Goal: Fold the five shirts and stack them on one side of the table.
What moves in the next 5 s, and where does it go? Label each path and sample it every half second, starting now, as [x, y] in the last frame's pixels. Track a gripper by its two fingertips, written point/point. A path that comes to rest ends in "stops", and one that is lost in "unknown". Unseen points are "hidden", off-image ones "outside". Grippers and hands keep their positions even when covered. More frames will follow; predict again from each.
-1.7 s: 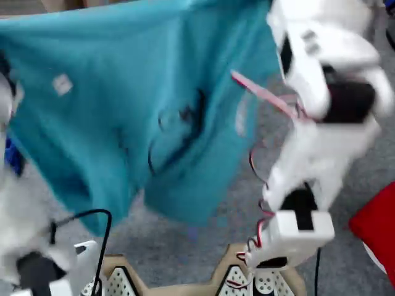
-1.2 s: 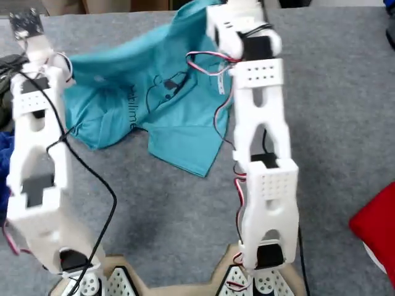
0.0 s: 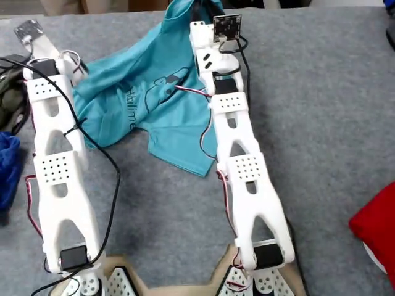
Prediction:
teal printed T-shirt: [156, 92] [157, 92] [156, 91] [154, 88] [153, 87] [154, 88] [155, 90] [156, 93] [155, 84] [154, 66] [164, 126]
left gripper: [81, 85]/[75, 89] [103, 91]/[87, 96] [100, 78]/[86, 82] [82, 52]/[74, 55] [76, 44]/[69, 44] [88, 63]/[75, 59] [100, 81]/[80, 75] [97, 96]/[87, 94] [71, 71]/[65, 71] [27, 30]/[21, 29] [2, 81]/[0, 80]
right gripper: [197, 0]/[203, 0] [198, 0]/[204, 0] [199, 0]/[205, 0] [199, 0]/[205, 0] [199, 0]/[205, 0] [199, 0]/[205, 0] [199, 0]/[205, 0] [199, 0]/[205, 0] [203, 0]/[209, 0] [228, 0]/[236, 0] [274, 20]/[284, 14]

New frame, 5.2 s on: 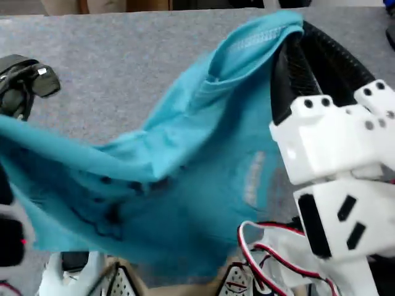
teal printed T-shirt: [170, 171] [189, 151] [181, 133] [183, 138] [182, 141] [182, 141] [182, 141] [182, 141] [181, 141] [180, 139] [177, 134]
left gripper: [0, 126]/[0, 126] [48, 123]/[41, 123] [75, 103]/[69, 103] [97, 120]/[91, 119] [97, 111]/[78, 111] [106, 104]/[81, 108] [103, 109]/[84, 111] [104, 110]/[86, 112] [118, 109]/[99, 111] [108, 108]/[102, 109] [99, 78]/[93, 79]
right gripper: [294, 33]/[305, 23] [248, 24]/[258, 20] [225, 22]/[231, 21] [231, 37]/[238, 35] [223, 53]/[230, 51] [220, 57]/[227, 55] stops

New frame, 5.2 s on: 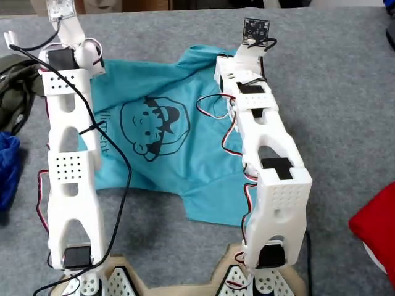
teal printed T-shirt: [175, 131] [173, 126] [171, 121] [172, 126] [177, 144] [177, 155] [177, 162] stops
left gripper: [95, 67]/[89, 67] [89, 57]/[83, 57] [83, 47]/[77, 47] [81, 57]/[75, 57] [86, 97]/[80, 97] [89, 132]/[84, 132] [92, 160]/[86, 159] [96, 163]/[89, 162] [94, 157]/[85, 156] [89, 145]/[74, 144] [95, 142]/[79, 141]
right gripper: [220, 56]/[226, 54] [225, 45]/[232, 43] [230, 35]/[237, 31] [234, 44]/[241, 41] [235, 84]/[242, 82] [239, 117]/[246, 115] [243, 150]/[249, 148] [242, 188]/[249, 185] [245, 192]/[254, 188] [250, 173]/[262, 168] [249, 158]/[262, 153]

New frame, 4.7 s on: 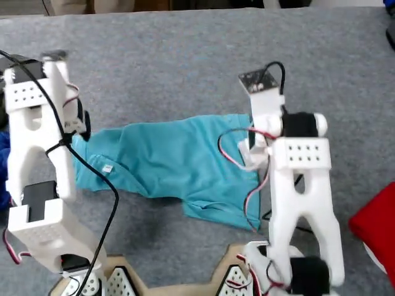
teal printed T-shirt: [175, 165] [174, 163] [174, 160] [172, 157] [169, 156] [166, 157] stops
left gripper: [87, 141]/[70, 139] [101, 143]/[85, 142] [114, 146]/[99, 145] [125, 148]/[110, 147] [115, 146]/[102, 145] [98, 150]/[85, 148] [70, 158]/[57, 157] [43, 167]/[30, 166] [27, 172]/[13, 171] [56, 163]/[42, 163] [85, 154]/[72, 154]
right gripper: [252, 165]/[265, 160] [247, 153]/[260, 148] [241, 141]/[255, 137] [239, 129]/[253, 126] [244, 117]/[257, 114] [218, 127]/[233, 124] [212, 145]/[226, 140] [206, 162]/[219, 157] [200, 175]/[212, 168] [198, 168]/[210, 161] [196, 160]/[208, 154]

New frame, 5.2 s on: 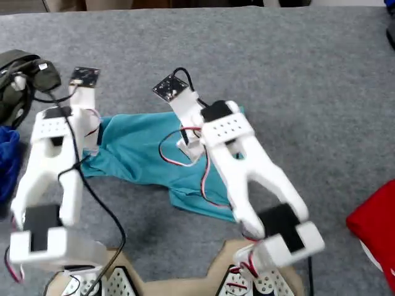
teal printed T-shirt: [165, 157] [166, 156] [177, 154] stops
left gripper: [97, 150]/[83, 151] [101, 150]/[91, 152] [101, 150]/[91, 152] [95, 137]/[85, 138] [92, 151]/[80, 151] [88, 179]/[74, 178] [83, 211]/[69, 209] [81, 224]/[67, 222] [81, 226]/[67, 223] stops
right gripper: [196, 157]/[207, 151] [207, 147]/[217, 142] [231, 142]/[241, 138] [206, 139]/[221, 133] [206, 161]/[221, 154] [208, 176]/[222, 169] [204, 179]/[218, 171] [197, 186]/[211, 178] [189, 197]/[205, 189] [185, 209]/[201, 200] [203, 215]/[211, 209]

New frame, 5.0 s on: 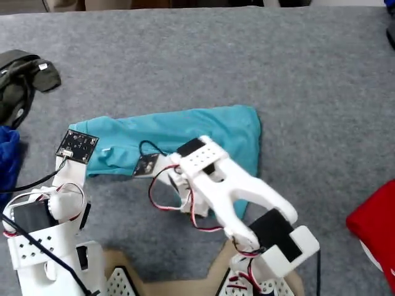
teal printed T-shirt: [177, 154] [177, 153] [176, 152] [170, 143] [169, 142] [170, 145] stops
right gripper: [202, 215]/[210, 209] [205, 206]/[211, 201] [207, 191]/[213, 187] [208, 146]/[214, 143] [203, 128]/[211, 125] [203, 130]/[218, 125] [206, 145]/[221, 139] [210, 160]/[225, 153] [214, 173]/[228, 166] [221, 175]/[234, 168] [227, 176]/[238, 170]

